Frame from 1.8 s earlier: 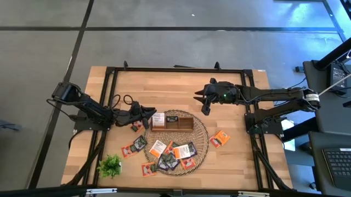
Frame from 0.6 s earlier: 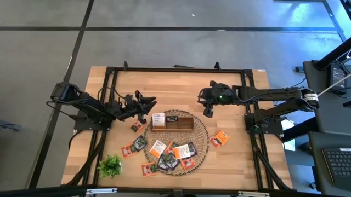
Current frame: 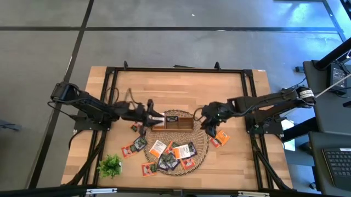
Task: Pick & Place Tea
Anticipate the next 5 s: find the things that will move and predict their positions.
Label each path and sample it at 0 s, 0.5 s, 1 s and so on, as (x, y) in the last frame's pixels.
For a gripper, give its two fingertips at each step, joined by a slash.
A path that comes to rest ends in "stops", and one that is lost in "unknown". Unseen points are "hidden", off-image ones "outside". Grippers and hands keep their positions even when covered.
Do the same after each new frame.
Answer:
robot's left gripper: (165, 118)/(164, 122) (171, 140)/(170, 144) (177, 150)/(176, 154) (179, 151)/(179, 155) (181, 152)/(180, 156) (181, 151)/(180, 155) stops
robot's right gripper: (200, 129)/(201, 126) (197, 144)/(198, 141) (192, 149)/(194, 146) (193, 149)/(194, 146) (192, 149)/(196, 144) (194, 154)/(198, 149) (193, 155)/(197, 151) (192, 156)/(196, 152) (194, 154)/(195, 153) (195, 155)/(195, 155) (199, 150)/(199, 149)

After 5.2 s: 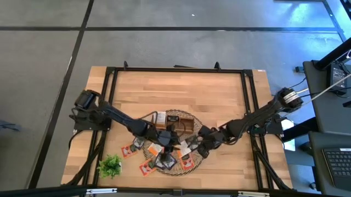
dark purple tea packet: (192, 143) (191, 135) (188, 134) (186, 133) (184, 131) (183, 131) (175, 122) (172, 119) stops
robot's left gripper: (181, 145)/(180, 149) (181, 134)/(180, 139) (181, 128)/(182, 130) (180, 129)/(181, 131) (181, 129)/(181, 131) (180, 130)/(180, 130) (171, 120)/(171, 120) stops
robot's right gripper: (199, 147)/(199, 147) (198, 137)/(198, 136) (193, 134)/(193, 134) (191, 131)/(191, 131) (190, 131)/(190, 131) (194, 132)/(194, 128) (203, 134)/(203, 127) stops

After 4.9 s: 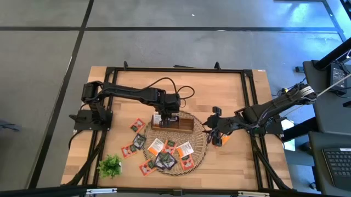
robot's left gripper: (170, 117)/(170, 117) (170, 117)/(170, 117) (170, 114)/(171, 116) (173, 114)/(173, 116) (198, 131)/(197, 134) (208, 143)/(207, 146) (214, 141)/(213, 144) (213, 140)/(213, 142) (214, 139)/(214, 140) stops
robot's right gripper: (203, 132)/(203, 125) (203, 132)/(203, 125) (203, 132)/(203, 125) (203, 133)/(204, 127) (214, 144)/(216, 139) (218, 149)/(219, 143) (225, 145)/(225, 139) (230, 151)/(230, 145) (227, 150)/(227, 144) (228, 148)/(228, 143) (226, 147)/(225, 142)

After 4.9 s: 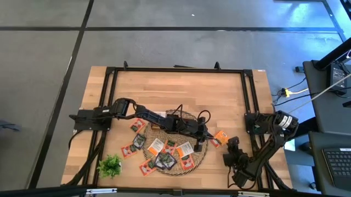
orange and red tea packet: (222, 137) (222, 137) (222, 137) (222, 137) (222, 137) (222, 137) (223, 137) (220, 138) (212, 128) (199, 123) (186, 122)
robot's left gripper: (214, 138)/(213, 139) (214, 138)/(213, 139) (214, 138)/(213, 138) (214, 138)/(213, 138) (213, 138)/(213, 138) (213, 138)/(213, 138) (213, 138)/(213, 139) (211, 137)/(211, 137) (186, 134)/(186, 135) (177, 133)/(177, 134) (175, 139)/(175, 139)
robot's right gripper: (227, 148)/(226, 143) (224, 145)/(223, 141) (224, 144)/(223, 140) (223, 143)/(223, 139) (224, 143)/(223, 141) (224, 143)/(224, 143) (225, 142)/(225, 142) (224, 141)/(224, 141) (216, 127)/(216, 127) (201, 128)/(201, 128) (190, 123)/(190, 123)

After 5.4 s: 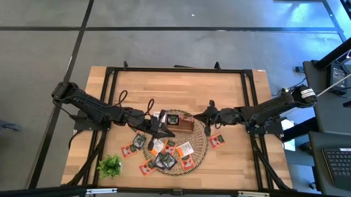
robot's left gripper: (175, 136)/(175, 136) (175, 135)/(175, 136) (175, 135)/(175, 136) (175, 135)/(175, 136) (178, 136)/(178, 137) (200, 139)/(200, 139) (213, 146)/(213, 146) (213, 142)/(213, 142) stops
robot's right gripper: (193, 117)/(193, 116) (191, 117)/(191, 117) (191, 119)/(191, 118) (192, 114)/(192, 113) (199, 130)/(199, 127) (213, 136)/(216, 130) (222, 142)/(226, 137) (222, 140)/(226, 137) (220, 140)/(225, 137) stops

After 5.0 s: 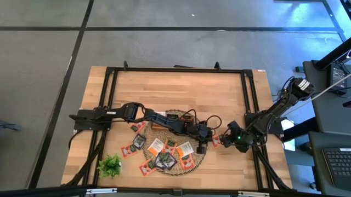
red tea packet: (218, 141) (218, 141) (218, 141) (213, 132) (200, 118) (191, 119) (184, 121) stops
robot's left gripper: (211, 141)/(211, 141) (211, 141)/(211, 141) (211, 141)/(211, 141) (208, 129)/(208, 129) (188, 125)/(188, 125) (174, 122)/(174, 123) (173, 123)/(173, 123) (173, 123)/(173, 123) (173, 123)/(173, 123) (169, 135)/(169, 135) (172, 143)/(172, 143)
robot's right gripper: (221, 140)/(223, 139) (221, 140)/(222, 140) (221, 140)/(221, 139) (217, 131)/(217, 131) (204, 117)/(204, 117) (188, 118)/(188, 118) (186, 120)/(186, 119) (187, 117)/(187, 114) (192, 118)/(192, 113) (196, 129)/(197, 124) (196, 144)/(195, 140)

